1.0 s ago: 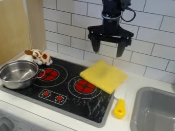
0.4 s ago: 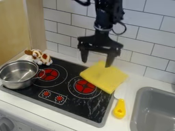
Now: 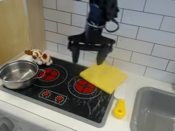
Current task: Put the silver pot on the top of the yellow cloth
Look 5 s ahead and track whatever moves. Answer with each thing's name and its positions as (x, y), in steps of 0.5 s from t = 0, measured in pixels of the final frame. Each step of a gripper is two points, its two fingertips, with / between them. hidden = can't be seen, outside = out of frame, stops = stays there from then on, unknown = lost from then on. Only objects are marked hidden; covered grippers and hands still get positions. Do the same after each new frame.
silver pot: (19, 74) (19, 74) (19, 74) (19, 74) (18, 75) (18, 75) (17, 76) (37, 63) (57, 51) (74, 49) (88, 55)
black robot gripper: (75, 63)/(99, 65) (53, 60)/(76, 58) (39, 62)/(60, 59) (30, 74)/(53, 68) (30, 76)/(48, 72) (32, 76)/(43, 74) (33, 76)/(39, 76) (52, 65)/(58, 65) (72, 54)/(77, 55) (88, 53)/(93, 54) (101, 59)/(106, 61)

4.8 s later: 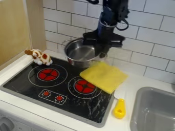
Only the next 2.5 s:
silver pot: (83, 53) (96, 58) (102, 64) (105, 66) (106, 68) (106, 69)
black robot gripper: (97, 56)/(102, 58) (108, 62)/(112, 65) (114, 69)/(118, 71) (117, 71)/(121, 74) (114, 72)/(126, 77) (110, 72)/(130, 79)

